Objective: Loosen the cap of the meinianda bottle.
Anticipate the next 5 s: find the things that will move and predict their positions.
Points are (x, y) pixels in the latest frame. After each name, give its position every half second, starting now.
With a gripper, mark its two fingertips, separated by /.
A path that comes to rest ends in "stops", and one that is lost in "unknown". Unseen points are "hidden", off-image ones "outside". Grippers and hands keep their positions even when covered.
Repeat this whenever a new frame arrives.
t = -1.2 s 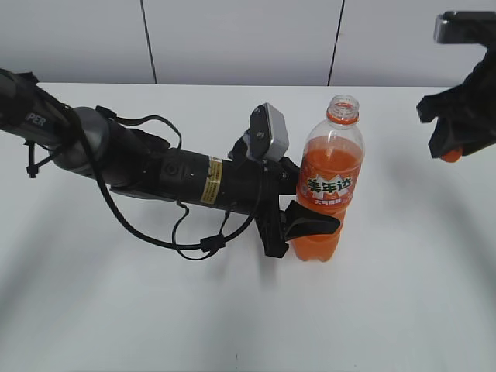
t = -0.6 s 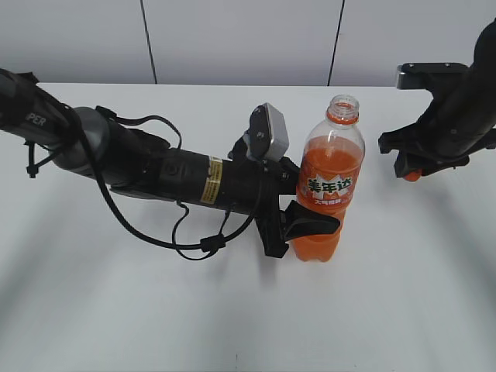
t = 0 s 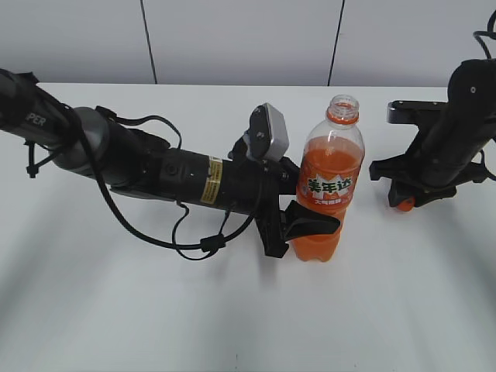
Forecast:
orange bottle cap: (404, 202) (404, 206) (397, 209) (391, 209) stops
robot's left gripper: (332, 198)/(339, 223) (332, 198)/(339, 223) (332, 198)/(338, 224) (323, 196)/(329, 232) (282, 192)/(282, 228) (202, 93)/(218, 124) (60, 42)/(98, 65) (17, 84)/(58, 101) outside/(8, 46) outside outside
robot's right gripper: (393, 205)/(411, 205) (392, 208)/(410, 208) (381, 211)/(422, 212) (384, 191)/(425, 192) (390, 150)/(432, 152) (416, 47)/(462, 45) outside outside outside stops

